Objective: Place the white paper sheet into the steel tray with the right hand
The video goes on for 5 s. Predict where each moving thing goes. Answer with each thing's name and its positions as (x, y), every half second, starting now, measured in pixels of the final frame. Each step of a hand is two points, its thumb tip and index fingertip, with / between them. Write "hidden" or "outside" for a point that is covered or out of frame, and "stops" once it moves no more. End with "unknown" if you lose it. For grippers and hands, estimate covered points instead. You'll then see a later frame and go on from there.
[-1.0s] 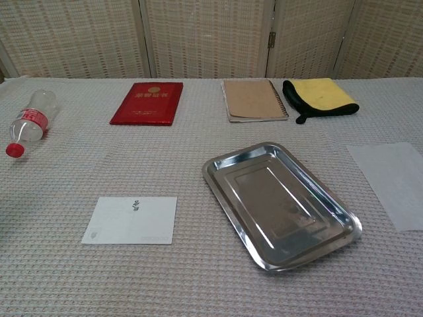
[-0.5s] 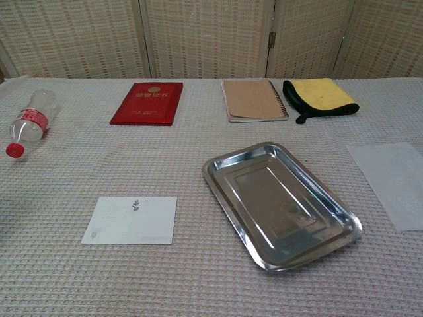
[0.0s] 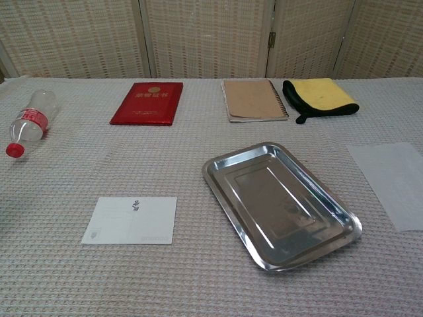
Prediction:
white paper sheet: (406, 184) (406, 184) (406, 184) (406, 184) (406, 184) (406, 183) (410, 182) (414, 157) (371, 104) (297, 96) (291, 160)
right robot hand: outside outside outside outside outside outside outside outside (381, 70)/(371, 65) (323, 47)/(314, 43) (346, 129)/(333, 134)

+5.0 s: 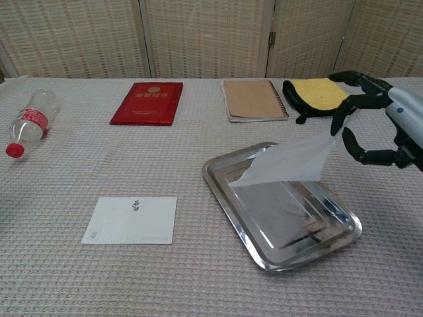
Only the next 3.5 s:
white paper sheet: (291, 160) (301, 201) (295, 197) (283, 194) (278, 199) (276, 199) stops
right robot hand: (346, 129)/(333, 134) (362, 191)/(349, 198) (355, 188)/(344, 195) (339, 208)/(310, 175) (335, 219)/(305, 174) (331, 219)/(298, 177) (337, 222)/(301, 168) (346, 192)/(311, 129)

